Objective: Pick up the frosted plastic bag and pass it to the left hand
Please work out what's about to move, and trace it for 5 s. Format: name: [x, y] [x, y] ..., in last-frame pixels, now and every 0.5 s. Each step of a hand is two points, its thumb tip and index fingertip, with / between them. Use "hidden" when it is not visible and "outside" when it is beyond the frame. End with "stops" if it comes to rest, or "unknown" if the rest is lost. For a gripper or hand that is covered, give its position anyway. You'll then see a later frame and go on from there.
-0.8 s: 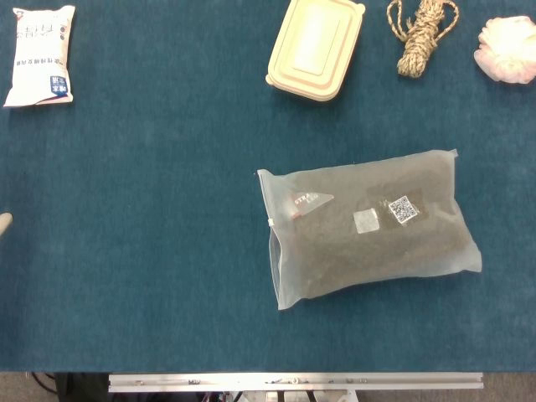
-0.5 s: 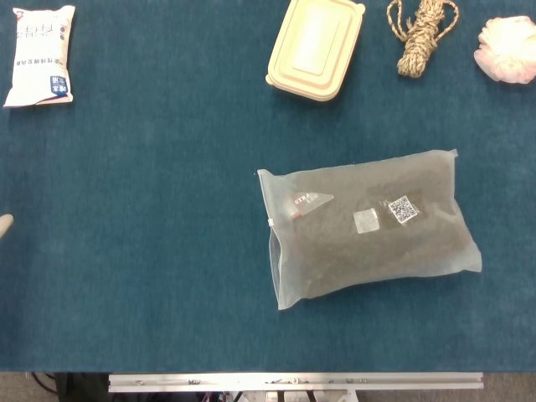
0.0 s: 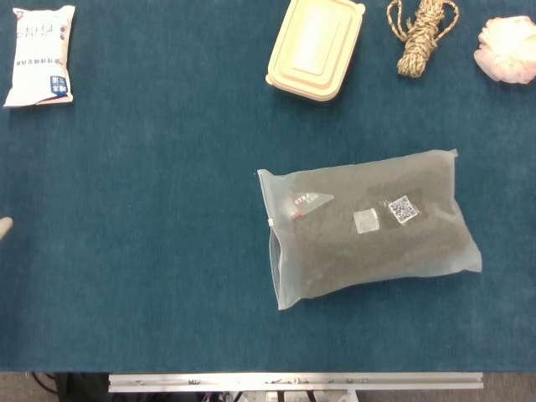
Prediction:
frosted plastic bag: [367, 224] [367, 224] [367, 224] [367, 224] [347, 202] [338, 183] [313, 170] [267, 165] [224, 168] [193, 173] [182, 178]
left robot hand: [9, 221]/[0, 134] [4, 230]/[0, 142] [0, 240]/[0, 151] [0, 243]/[0, 154] [0, 244]/[0, 154] [9, 235]/[0, 141] [51, 224]/[42, 125] [97, 215]/[91, 114] [128, 214]/[127, 111] [147, 210]/[152, 116] [142, 200]/[150, 136]
right robot hand: outside outside [448, 281]/[420, 205] [427, 263]/[403, 191] [397, 219]/[385, 185] [392, 193]/[389, 168] [375, 175]/[374, 145] [333, 168]/[332, 134] [291, 168]/[290, 133] [259, 169]/[256, 135] [254, 172]/[241, 137]

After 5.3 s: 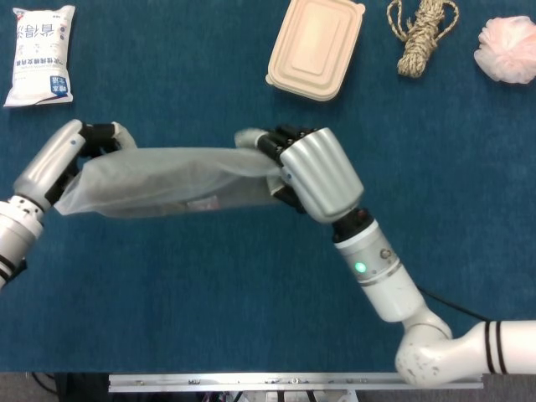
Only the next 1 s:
frosted plastic bag: [178, 180] [148, 159] [124, 156]
left robot hand: [130, 199]/[134, 152] [112, 179]/[90, 127] [80, 178]/[54, 124]
right robot hand: [264, 174]/[238, 138] [300, 164]/[280, 90] [430, 153]/[420, 75]

